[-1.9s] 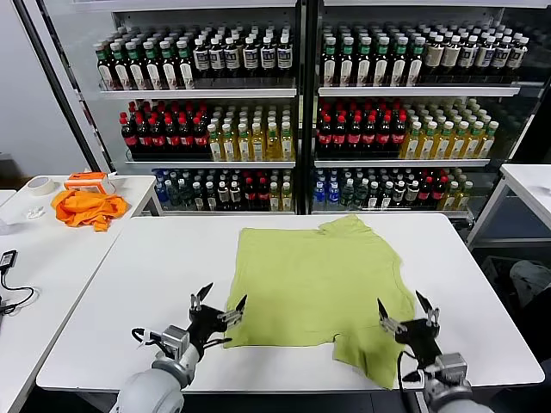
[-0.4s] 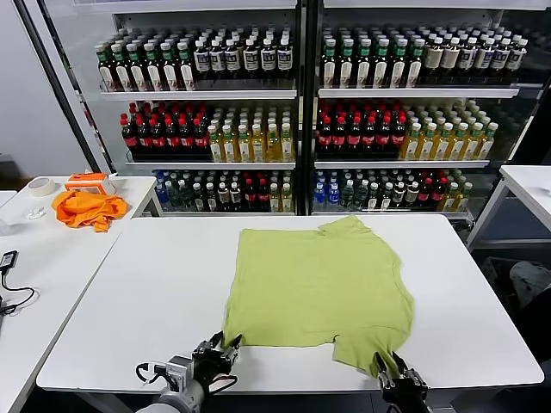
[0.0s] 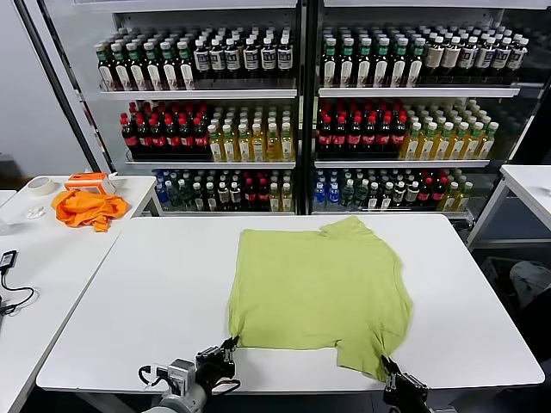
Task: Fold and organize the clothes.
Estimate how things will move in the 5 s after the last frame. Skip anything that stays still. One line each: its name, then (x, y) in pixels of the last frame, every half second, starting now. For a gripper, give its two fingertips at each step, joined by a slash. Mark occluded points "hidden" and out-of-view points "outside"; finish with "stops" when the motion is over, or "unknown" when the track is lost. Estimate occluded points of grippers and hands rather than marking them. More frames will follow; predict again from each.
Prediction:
light green T-shirt: (320, 293) (317, 305) (315, 305) (316, 293) (316, 289) (316, 288) (316, 288) (315, 288) (314, 288) (311, 290) (299, 302)
robot's left gripper: (235, 343)/(237, 343) (219, 352)/(221, 352) (217, 337)/(219, 338) (229, 303)/(231, 303) (236, 288)/(238, 289) (232, 285)/(238, 286) (212, 280)/(235, 284) (210, 299)/(237, 305) (221, 308)/(231, 310) (220, 310)/(222, 311) (200, 325)/(202, 326)
robot's right gripper: (387, 364)/(384, 364) (391, 366)/(389, 366) (390, 336)/(388, 336) (386, 317)/(383, 317) (382, 314)/(379, 314) (385, 311)/(375, 311) (415, 316)/(384, 317) (416, 329)/(387, 329) (402, 329)/(394, 328) (390, 322)/(387, 322) (386, 336)/(383, 336)

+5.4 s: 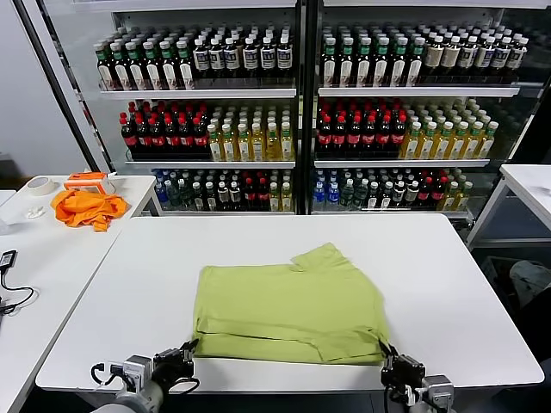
light green T-shirt: (290, 311) (291, 312) (291, 312) (291, 312) (291, 312) (291, 312) (291, 312) (291, 313) (290, 314) (290, 320) (292, 326)
robot's left gripper: (197, 341)/(200, 341) (186, 320)/(207, 324) (184, 274)/(216, 280) (192, 261)/(220, 267) (195, 263)/(222, 269) (194, 263)/(220, 268) (202, 266)/(221, 269) (213, 268)/(216, 269) (209, 267)/(210, 267) (210, 281)/(212, 282) (211, 290)/(212, 290)
robot's right gripper: (380, 346)/(377, 347) (398, 325)/(375, 327) (382, 271)/(349, 274) (354, 248)/(324, 249) (343, 243)/(316, 244) (340, 245)/(313, 247) (335, 250)/(321, 251) (329, 250)/(327, 250) (339, 244)/(337, 244) (348, 269)/(346, 269) (354, 286)/(352, 286)

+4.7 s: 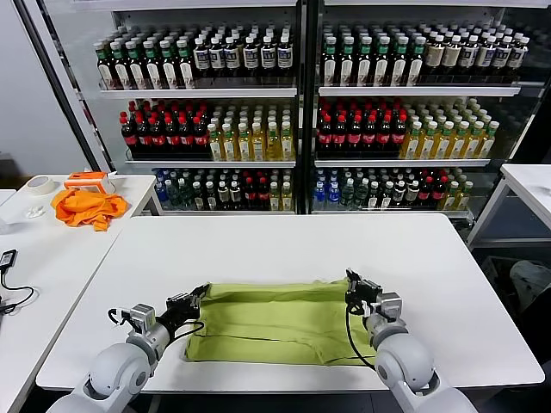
light green T-shirt: (291, 324) (292, 328) (293, 329) (294, 330) (294, 330) (293, 330) (283, 330) (232, 329) (186, 325) (212, 326) (220, 326)
robot's left gripper: (209, 284)/(211, 285) (210, 295)/(211, 295) (208, 305)/(211, 306) (193, 303)/(214, 307) (184, 318)/(216, 317) (203, 324)/(217, 323) (199, 320)/(201, 320) (122, 303)/(125, 303) (111, 283)/(114, 283) (195, 290)/(198, 290) (234, 293)/(237, 293)
robot's right gripper: (351, 279)/(349, 279) (354, 290)/(351, 290) (353, 299)/(350, 300) (378, 293)/(354, 298) (404, 289)/(368, 294) (406, 286)/(370, 291) (409, 287)/(373, 290) (410, 284)/(373, 287) (413, 287)/(377, 289) (419, 290)/(382, 292) (417, 291)/(381, 294)

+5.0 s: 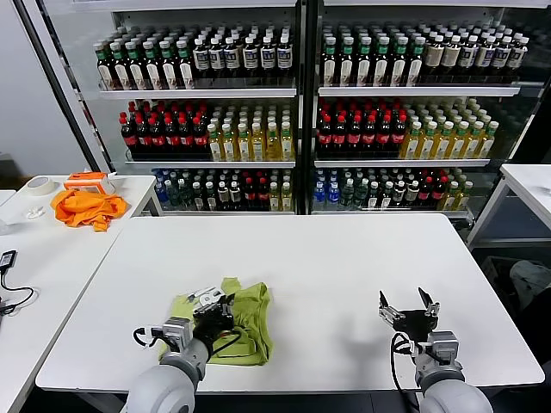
light green T-shirt: (220, 326) (220, 327) (220, 327) (220, 327) (219, 327) (215, 328) (191, 321) (163, 313) (190, 310) (221, 306) (235, 312)
robot's left gripper: (234, 293)/(237, 293) (242, 290)/(256, 291) (184, 297)/(218, 298) (163, 316)/(197, 315) (175, 321)/(194, 320) (183, 317)/(186, 317) (104, 280)/(107, 280) (164, 286)/(167, 286) (225, 284)/(227, 285) (253, 278)/(258, 280) (226, 248)/(252, 254)
robot's right gripper: (417, 291)/(381, 294) (417, 291)/(380, 294) (416, 291)/(379, 294) (411, 291)/(375, 295) (411, 291)/(375, 294) (412, 288)/(375, 291) (415, 287)/(378, 290) (417, 287)/(380, 290) (415, 286)/(378, 290) (413, 287)/(376, 290) (399, 290)/(363, 293)

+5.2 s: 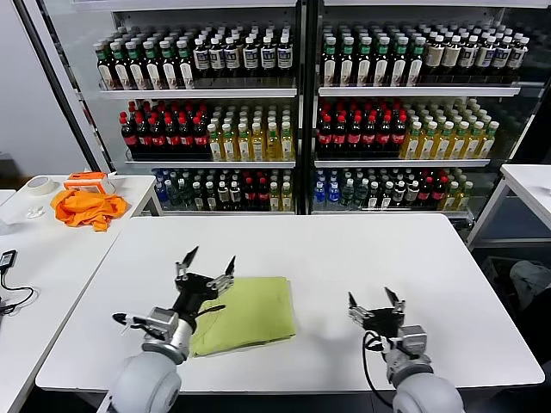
light green T-shirt: (240, 315) (240, 315) (240, 315) (240, 315) (251, 310) (285, 304) (309, 305) (314, 307) stops
robot's left gripper: (199, 247)/(233, 255) (179, 256)/(217, 267) (179, 260)/(217, 270) (178, 261)/(216, 272) (174, 260)/(212, 271) (182, 262)/(219, 273) (186, 263)/(222, 274) (190, 258)/(226, 269) (191, 261)/(227, 273) (199, 256)/(234, 269) (199, 248)/(233, 261)
robot's right gripper: (380, 291)/(346, 295) (319, 302)/(287, 306) (299, 306)/(268, 309) (283, 308)/(267, 309) (283, 296)/(280, 297) (323, 280)/(320, 280) (346, 284)/(342, 285) (386, 277)/(363, 279) (419, 259)/(385, 262) (429, 253)/(394, 257) (440, 247)/(404, 251)

